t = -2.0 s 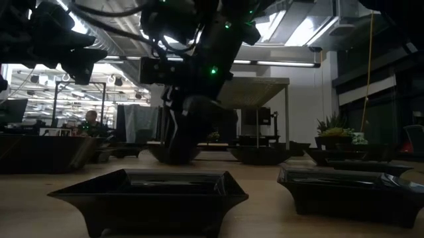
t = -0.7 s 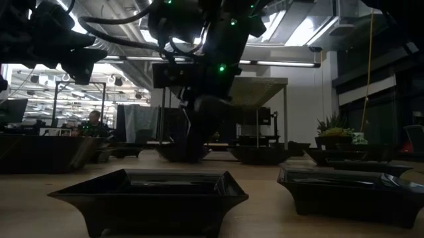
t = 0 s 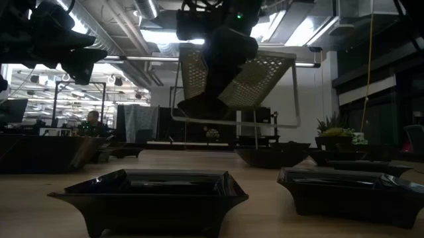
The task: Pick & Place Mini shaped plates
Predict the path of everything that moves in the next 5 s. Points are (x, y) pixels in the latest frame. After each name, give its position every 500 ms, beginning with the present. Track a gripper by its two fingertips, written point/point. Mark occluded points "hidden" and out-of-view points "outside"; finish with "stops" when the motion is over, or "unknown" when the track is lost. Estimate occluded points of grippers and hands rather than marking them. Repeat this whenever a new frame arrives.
white perforated metal rack: (235, 89) (232, 99) (232, 104) (233, 109) (233, 114) stops
black rounded mini plate: (203, 108) (197, 130) (197, 138) (196, 146) (196, 153) (193, 155) (191, 156) stops
robot's right gripper: (206, 105)/(206, 104) (198, 124)/(198, 124) (198, 151)/(198, 150) (199, 154)/(199, 151) (200, 155)/(198, 147) (182, 145)/(183, 147) (167, 105)/(165, 124) (162, 129)/(170, 129) (165, 134)/(174, 137) (160, 123)/(166, 131) (188, 126)/(196, 124)

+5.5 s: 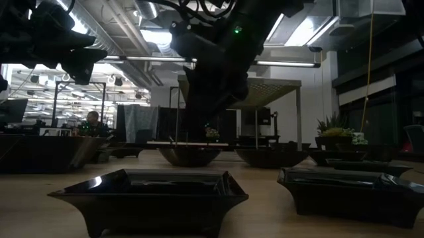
robot's right gripper: (185, 128)/(193, 128) (190, 58)/(191, 70) (206, 9)/(211, 19) (227, 49)/(231, 48) (235, 70)/(235, 70) (237, 94)/(237, 94) (235, 94)/(235, 94) (229, 91)/(229, 91) (225, 88)/(225, 88) (226, 80)/(227, 80) (227, 94)/(227, 94)

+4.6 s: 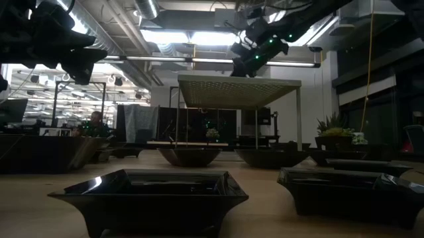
robot's right gripper: (226, 84)/(226, 84) (226, 94)/(226, 94) (224, 94)/(224, 94) (234, 81)/(234, 81) (240, 88)/(240, 88) (241, 90)/(241, 90) (240, 91)/(240, 91) (242, 93)/(242, 93) (239, 88)/(239, 88) (230, 71)/(230, 71) (214, 55)/(214, 55)

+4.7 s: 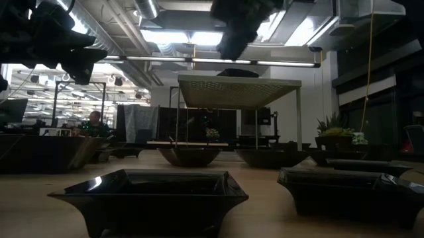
robot's right gripper: (223, 57)/(223, 58) (215, 75)/(215, 75) (220, 88)/(220, 88) (230, 90)/(230, 90) (215, 65)/(215, 65) (208, 81)/(208, 81) (221, 54)/(221, 54) (258, 32)/(255, 35) (264, 19)/(256, 22) (229, 67)/(217, 64) (207, 134)/(196, 120)

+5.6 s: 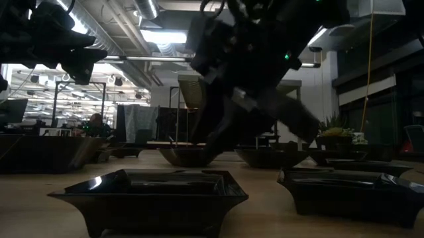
black rounded mini plate: (190, 157) (188, 151) (178, 120) (157, 34) (176, 1) (204, 8) (217, 28) (230, 48) (240, 67) (238, 75) (238, 75)
robot's right gripper: (203, 156)/(193, 141) (196, 160)/(193, 155) (176, 117)/(176, 117) outside outside outside (233, 31)/(233, 31) (237, 52)/(237, 52) (241, 61)/(241, 61) (242, 63)/(240, 62) (242, 58)/(240, 58)

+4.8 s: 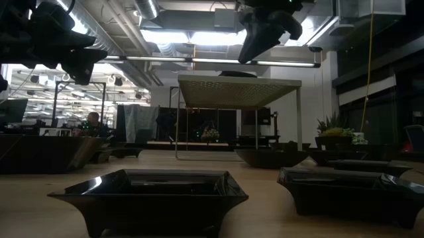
black rounded mini plate: (272, 158) (272, 158) (272, 158) (272, 158) (272, 158) (270, 158) (269, 157) (269, 148) (262, 108) (249, 69) (235, 45)
robot's right gripper: (242, 62)/(240, 62) (242, 51)/(241, 51) (250, 40)/(250, 43) (266, 58)/(265, 67) (274, 112)/(269, 114) (276, 161)/(271, 154) (266, 154)/(264, 152) (269, 153)/(269, 153) (262, 97)/(262, 97) (256, 52)/(256, 52) (234, 23)/(234, 23)

